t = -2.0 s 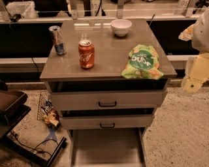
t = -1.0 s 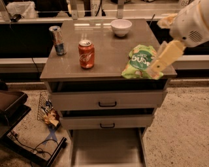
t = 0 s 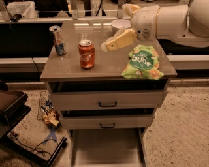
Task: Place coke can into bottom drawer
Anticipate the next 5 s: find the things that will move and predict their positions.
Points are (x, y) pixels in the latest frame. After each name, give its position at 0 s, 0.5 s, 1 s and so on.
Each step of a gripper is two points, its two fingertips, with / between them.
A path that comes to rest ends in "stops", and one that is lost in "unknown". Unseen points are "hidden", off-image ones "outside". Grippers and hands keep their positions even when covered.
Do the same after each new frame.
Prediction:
red coke can: (87, 54) (87, 54) (87, 54) (87, 54) (87, 54) (86, 54) (86, 54) (85, 53) (88, 48) (86, 64) (104, 92)
robot gripper: (103, 48)/(123, 7) (101, 49)/(121, 10) (91, 55)/(111, 22) (81, 58)/(100, 31) (73, 58)/(91, 34) (74, 52)/(84, 38) (74, 50)/(82, 39) (74, 48)/(81, 37) (75, 43)/(84, 30) (72, 61)/(81, 45) (92, 90)/(100, 75)

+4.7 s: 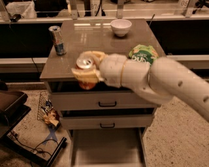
red coke can: (86, 73) (114, 102) (124, 118) (125, 128) (126, 138) (120, 147) (112, 149) (104, 150) (101, 149) (101, 150) (102, 152)
robot gripper: (72, 70)/(81, 54) (101, 99)/(110, 86) (113, 116)/(121, 104) (115, 126)/(122, 115) (118, 137)/(123, 127) (113, 146)/(118, 136) (106, 149)/(110, 138) (99, 152)/(101, 141) (97, 152)/(97, 142) (97, 153)/(97, 142) (97, 155)/(98, 144)

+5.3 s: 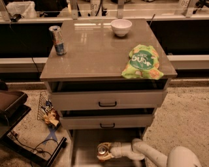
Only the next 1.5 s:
robot gripper: (97, 157)/(98, 145) (97, 156)/(98, 145) (96, 156)/(97, 144) (100, 164)/(100, 139)

